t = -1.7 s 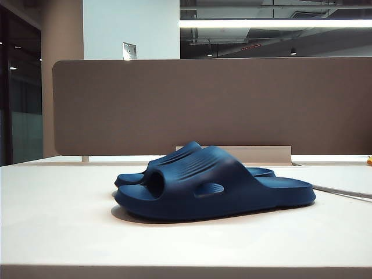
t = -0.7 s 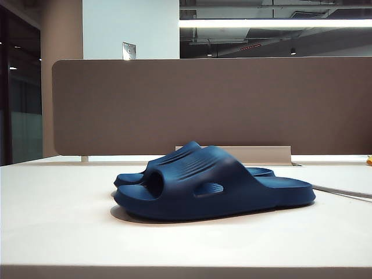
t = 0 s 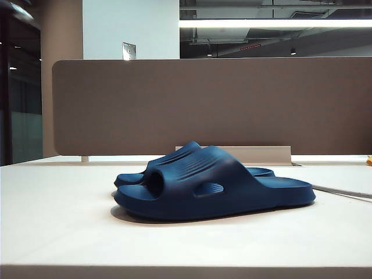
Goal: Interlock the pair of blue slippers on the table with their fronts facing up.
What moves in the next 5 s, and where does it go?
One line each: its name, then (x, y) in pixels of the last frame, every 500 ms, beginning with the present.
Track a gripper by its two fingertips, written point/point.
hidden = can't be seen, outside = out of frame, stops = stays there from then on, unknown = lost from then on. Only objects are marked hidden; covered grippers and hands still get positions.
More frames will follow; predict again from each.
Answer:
blue slipper: (192, 171) (192, 171) (192, 171) (192, 171) (192, 171) (192, 171) (192, 171) (194, 169) (189, 162) (179, 150) (175, 145)
robot's left gripper: (23, 4)/outside (99, 86)/(103, 72) (134, 132)/(139, 115) (141, 159)/(148, 143) (147, 169)/(154, 152) (149, 170)/(159, 149) (164, 174)/(172, 156) (168, 163)/(170, 158) (172, 144)/(172, 143) (155, 128)/(155, 126) (152, 126)/(153, 125)
robot's right gripper: outside outside outside outside outside outside outside outside outside (322, 64)/(341, 95) (210, 98)/(235, 116)

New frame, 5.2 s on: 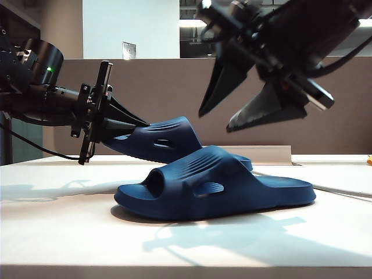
blue slipper: (176, 146) (167, 146) (162, 146) (162, 146) (162, 146) (162, 146) (162, 146) (161, 146) (155, 146) (153, 146) (152, 146)
blue slipper: (212, 188) (212, 188) (212, 188) (212, 188) (212, 188) (212, 188) (215, 187) (223, 184) (245, 170) (248, 151) (238, 118)
robot's left gripper: (152, 126)/(152, 125) (139, 128)/(140, 126) (138, 128)/(139, 126) (138, 128)/(139, 126) (138, 127)/(138, 125) (138, 126)/(138, 125) (138, 126)/(138, 124) (138, 126)/(138, 124) (130, 126)/(130, 125) stops
robot's right gripper: (198, 116)/(224, 131) (184, 110)/(213, 113) (154, 164)/(187, 150) (150, 157)/(185, 140) (143, 182)/(173, 157) (150, 190)/(178, 163) (169, 189)/(184, 172) (194, 185)/(195, 183) (226, 174)/(227, 172) (226, 121)/(227, 120) (225, 73)/(226, 71)

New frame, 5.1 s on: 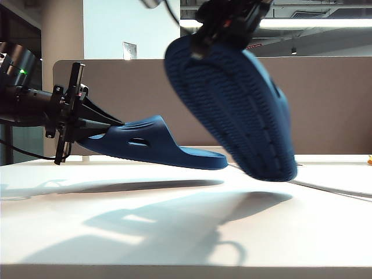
blue slipper: (152, 145) (150, 141) (153, 137) (154, 136) (149, 157) (151, 161) stops
blue slipper: (235, 108) (256, 60) (246, 52) (225, 67) (216, 104) (216, 144) (218, 170) (223, 172) stops
robot's left gripper: (126, 126)/(127, 125) (123, 124)/(123, 122) (122, 112)/(122, 110) (122, 113)/(122, 112) (121, 135)/(121, 133) (126, 143)/(127, 141) stops
robot's right gripper: (230, 62)/(231, 61) outside outside (240, 24)/(241, 24) (231, 70)/(232, 70) (227, 118)/(228, 118) (228, 129)/(230, 128) (222, 37)/(234, 44) (262, 61)/(281, 83) (219, 58)/(235, 96) (190, 105)/(200, 143)

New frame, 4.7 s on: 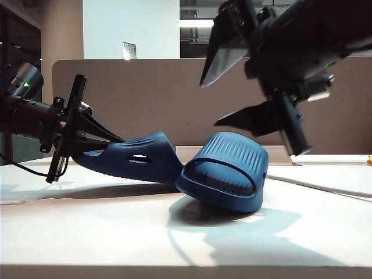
blue slipper: (151, 163) (151, 163) (151, 163) (152, 162) (151, 163) (151, 163) (150, 163) (148, 164) (147, 164) (146, 167) (144, 172)
blue slipper: (224, 173) (224, 173) (224, 173) (224, 173) (228, 173) (232, 170) (233, 160) (235, 138) (252, 113) (280, 112) (289, 109)
robot's left gripper: (127, 146)/(127, 144) (127, 145)/(127, 144) (127, 145)/(127, 143) (127, 145)/(127, 143) (127, 144)/(128, 142) (127, 145)/(127, 143) (127, 145)/(127, 143) (121, 144)/(122, 142) (119, 144)/(119, 143) (117, 150)/(118, 148) (113, 160)/(113, 158)
robot's right gripper: (205, 81)/(219, 119) (189, 119)/(197, 157) (202, 125)/(209, 161) (215, 150)/(221, 185) (229, 149)/(234, 178) (234, 166)/(236, 179) (229, 155)/(230, 157) (225, 125)/(226, 126) (246, 85)/(247, 87) (323, 75)/(324, 78) (326, 89)/(326, 91)

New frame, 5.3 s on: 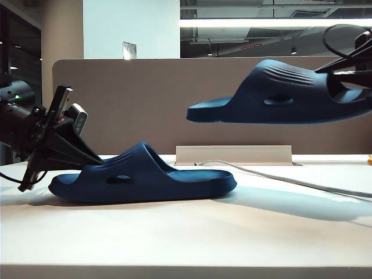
blue slipper: (141, 178) (136, 178) (132, 173) (126, 161) (126, 161) (132, 159) (124, 163) (118, 170) (116, 170) (119, 170) (121, 163)
blue slipper: (283, 97) (274, 114) (258, 121) (254, 120) (253, 134) (249, 144) (242, 150) (237, 146) (241, 137) (236, 143) (228, 154)
robot's left gripper: (105, 170)/(106, 169) (97, 173)/(98, 172) (95, 171)/(96, 170) (97, 137)/(98, 136) (94, 137)/(95, 136) (104, 129)/(105, 127) (100, 129)/(101, 128) (83, 156)/(84, 155) (85, 155)/(86, 154) (69, 166)/(70, 165) (89, 145)/(89, 145)
robot's right gripper: (317, 75)/(317, 77) (311, 101)/(311, 103) (289, 95)/(289, 97) (289, 99)/(289, 101) (289, 111)/(289, 113) (276, 122)/(276, 124) (274, 133)/(274, 136) (270, 131)/(270, 133) (272, 107)/(272, 109) (277, 121)/(277, 123) (265, 137)/(265, 139)

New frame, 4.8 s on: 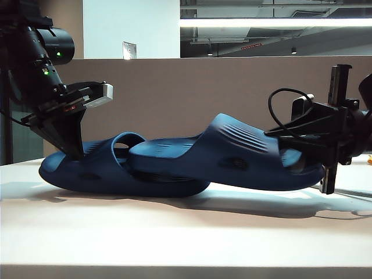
blue slipper: (123, 169) (119, 154) (120, 151) (122, 151) (125, 150) (127, 149) (127, 149) (127, 149) (127, 149) (104, 142) (109, 141)
blue slipper: (228, 156) (228, 152) (247, 96) (293, 23) (312, 47) (305, 81) (285, 96) (274, 102) (267, 107) (258, 111) (251, 122)
robot's left gripper: (85, 161)/(86, 161) (92, 132)/(93, 132) (90, 134)/(91, 134) (95, 131)/(96, 131) (97, 130)/(98, 129) (102, 128)/(103, 128) (102, 128)/(103, 128) (102, 128)/(103, 128) (107, 129)/(108, 128) (85, 118)/(86, 117) (89, 126)/(89, 124)
robot's right gripper: (265, 138)/(265, 140) (264, 136)/(264, 138) (271, 59)/(271, 61) outside/(318, 1) (333, 20)/(334, 21) (313, 59)/(314, 60) (300, 71)/(301, 72) (295, 80)/(295, 81) (288, 81)/(288, 82) (283, 89)/(283, 90) (276, 91)/(276, 92)

